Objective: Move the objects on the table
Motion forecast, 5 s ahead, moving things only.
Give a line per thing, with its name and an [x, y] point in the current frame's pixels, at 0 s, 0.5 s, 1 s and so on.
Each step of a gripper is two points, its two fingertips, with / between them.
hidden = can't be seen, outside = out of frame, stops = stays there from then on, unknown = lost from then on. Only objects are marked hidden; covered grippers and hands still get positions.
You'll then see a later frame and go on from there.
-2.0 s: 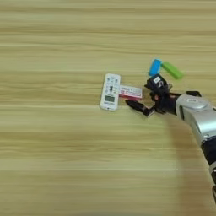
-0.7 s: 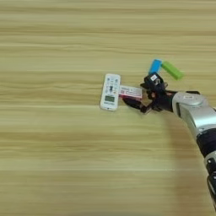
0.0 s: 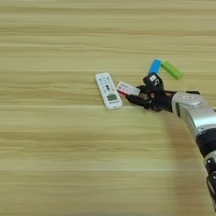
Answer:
red and white small box: [128, 90] [128, 88] [130, 88] [139, 86] [155, 90] [166, 93] [167, 94] stops
black two-finger gripper: [126, 97]/[136, 88] [127, 96]/[137, 88] [129, 96]/[139, 88] [138, 94]/[148, 87] [153, 98]/[165, 92] [163, 101]/[175, 96] [164, 101]/[176, 97] [163, 102]/[177, 97] [159, 103]/[180, 96] [156, 102]/[183, 94] [154, 97]/[181, 88]

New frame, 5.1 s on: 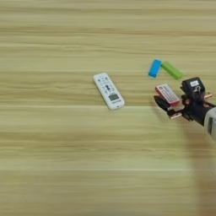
black two-finger gripper: [154, 96]/[181, 87] [133, 90]/[157, 79] [117, 89]/[140, 76] [109, 94]/[131, 80] [101, 99]/[123, 84] [99, 102]/[120, 87] [99, 103]/[119, 88] [103, 100]/[118, 89] [104, 98]/[118, 89] [105, 98]/[119, 89] [107, 96]/[121, 88]

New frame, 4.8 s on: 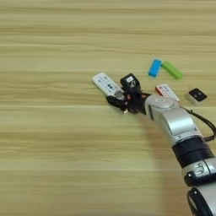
white remote control: [110, 89] [113, 87] [121, 80] [130, 72] [147, 66] [169, 61] [195, 63] [210, 71] [212, 79] [214, 87] [214, 91]
black two-finger gripper: [106, 97]/[120, 88] [109, 95]/[123, 86] [115, 88]/[130, 80] [124, 80]/[140, 74] [139, 73]/[157, 68] [159, 67]/[178, 65] [184, 67]/[203, 68] [199, 75]/[214, 76] [202, 82]/[214, 83] [205, 90]/[214, 90] [206, 94]/[214, 94]

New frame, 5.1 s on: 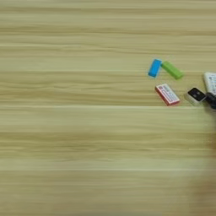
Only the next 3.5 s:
black two-finger gripper: [206, 94]/[214, 94] [203, 90]/[214, 91] [205, 80]/[214, 81] [188, 74]/[214, 74] [178, 80]/[208, 79] [174, 88]/[204, 86] [174, 90]/[203, 88] [176, 92]/[202, 89]

